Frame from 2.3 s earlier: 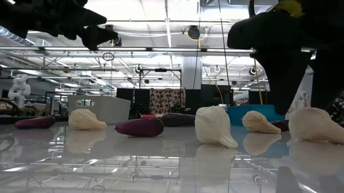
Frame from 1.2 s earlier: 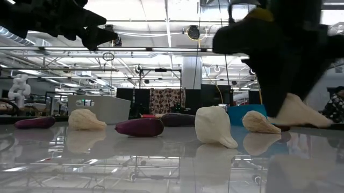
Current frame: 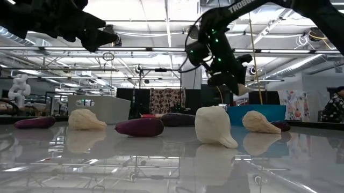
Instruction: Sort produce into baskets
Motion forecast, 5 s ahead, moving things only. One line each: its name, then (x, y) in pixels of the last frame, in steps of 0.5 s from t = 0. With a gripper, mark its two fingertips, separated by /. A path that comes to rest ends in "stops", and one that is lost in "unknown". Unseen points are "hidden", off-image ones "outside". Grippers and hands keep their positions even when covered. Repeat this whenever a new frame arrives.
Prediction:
cream garlic bulb: (243, 90) (256, 101) hidden hidden hidden hidden hidden hidden hidden hidden hidden
cream garlic bulb: (86, 120) (86, 120) (86, 120) (86, 120) (86, 120) (86, 120) (86, 120) (89, 120) (133, 93) (199, 74) (242, 78)
robot's left gripper: (117, 38)/(106, 24) (117, 38)/(105, 25) (119, 33)/(107, 20) (120, 27)/(109, 12) (120, 27)/(109, 13) (119, 28)/(108, 14) (120, 28)/(109, 15) stops
robot's right gripper: (239, 93)/(244, 89) (249, 100)/(255, 92) (244, 83)/(255, 77) (195, 49)/(211, 52) (91, 64)/(114, 65) (73, 89)/(95, 92) (67, 112)/(90, 113) (76, 118)/(90, 119) (121, 92)/(127, 92) (198, 79)/(201, 76) (235, 81)/(236, 78)

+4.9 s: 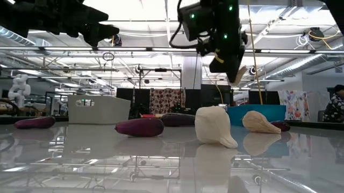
cream garlic bulb: (238, 75) (256, 91) (260, 103) hidden hidden hidden hidden hidden hidden hidden hidden
cream garlic bulb: (260, 123) (260, 123) (260, 123) (260, 123) (260, 123) (260, 123) (260, 123) (262, 123) (258, 107) (249, 79) (247, 67)
robot's left gripper: (119, 30)/(108, 17) (119, 34)/(107, 22) (119, 34)/(108, 22) (119, 33)/(109, 21) (114, 63)/(112, 55) (111, 71)/(109, 65) (113, 67)/(112, 61) stops
robot's right gripper: (234, 80)/(235, 76) (255, 96)/(257, 92) (254, 101)/(259, 91) (225, 66)/(237, 64) (197, 44)/(210, 51) (214, 61)/(230, 67) (243, 105)/(263, 98) (249, 127)/(268, 117) (254, 129)/(264, 125) (239, 83)/(248, 83) (239, 72)/(246, 72)

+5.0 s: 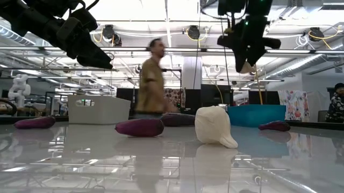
cream garlic bulb: (247, 67) (247, 83) hidden hidden hidden hidden hidden hidden hidden hidden hidden
white garlic bulb: (214, 127) (214, 127) (214, 127) (214, 127) (214, 127) (214, 127) (214, 127) (215, 126) (207, 126) (194, 125) (206, 122)
robot's left gripper: (113, 67)/(111, 61) (113, 67)/(111, 61) (113, 69)/(110, 63) (114, 67)/(111, 62) (114, 66)/(112, 60) (116, 62)/(113, 55) (119, 66)/(115, 58) (120, 66)/(117, 59) (120, 66)/(114, 57) (123, 69)/(116, 60) (122, 54)/(105, 38)
robot's right gripper: (239, 72)/(246, 72) (242, 88)/(249, 87) (244, 108)/(252, 106) (246, 102)/(257, 100) (224, 74)/(235, 79) outside/(201, 24) (211, 41)/(200, 68) (227, 113)/(207, 120) (221, 129)/(209, 131) (200, 115)/(200, 116) (207, 65)/(206, 65)

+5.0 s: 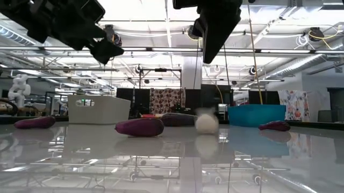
white garlic bulb: (206, 122) (200, 122) (200, 122) (201, 122) (202, 123) (218, 110) hidden hidden hidden hidden hidden
robot's left gripper: (123, 53)/(105, 36) (124, 58)/(106, 44) (127, 56)/(109, 43) (129, 61)/(116, 52) (131, 68)/(124, 59) (131, 71)/(129, 61) (129, 72)/(126, 60) (128, 74)/(125, 64) (132, 72)/(130, 61) (163, 75)/(167, 68) (176, 107)/(183, 107)
robot's right gripper: (207, 64)/(207, 64) (206, 58)/(206, 58) (197, 87)/(198, 92) (191, 125)/(192, 121) (197, 134)/(195, 130) (216, 126)/(214, 125) (232, 92)/(232, 92) (245, 96)/(248, 95) (246, 97)/(252, 95) (234, 75)/(240, 76) (227, 29)/(224, 45)

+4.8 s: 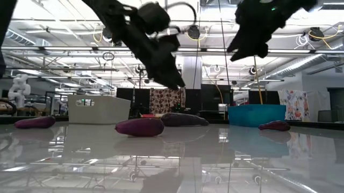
long dark eggplant: (184, 120) (184, 120) (183, 116) (164, 84) (85, 17) hidden hidden hidden hidden hidden hidden
robot's left gripper: (177, 89)/(183, 86) (176, 118)/(184, 120) (175, 125)/(182, 126) (167, 93)/(170, 88) (66, 23)/outside outside outside outside outside/(6, 40) (22, 105)/(38, 105) (36, 126)/(52, 123)
robot's right gripper: (226, 54)/(230, 62) (241, 26)/(232, 45) (244, 33)/(234, 50) (246, 40)/(236, 56) (247, 41)/(236, 56) (248, 42)/(236, 56) (248, 43)/(236, 57) (248, 44)/(236, 57) (248, 44)/(236, 57) (252, 54)/(240, 66) (252, 55)/(240, 65)

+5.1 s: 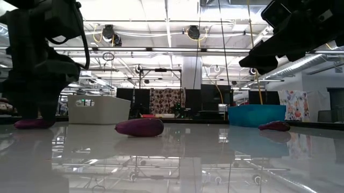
small purple eggplant: (35, 123) (41, 116) (51, 87) hidden hidden hidden hidden hidden hidden hidden hidden
small dark purple eggplant: (275, 126) (275, 126) (275, 126) (275, 126) (275, 126) (276, 126) (278, 127) (260, 103) (231, 69) hidden hidden
robot's left gripper: (35, 126)/(50, 124) (43, 124)/(50, 122) (59, 66)/(63, 59) outside outside outside (42, 59)/(34, 53) (50, 59)/(44, 54) (73, 61)/(72, 59) (87, 68)/(89, 68) (88, 68)/(91, 68)
robot's right gripper: (252, 55)/(240, 65) (252, 55)/(240, 66) (252, 55)/(240, 66) (255, 62)/(242, 71) (246, 80)/(239, 83) (263, 116)/(260, 114) (277, 132)/(275, 131) (261, 121)/(261, 121) (197, 55)/(196, 57) outside/(28, 0) outside

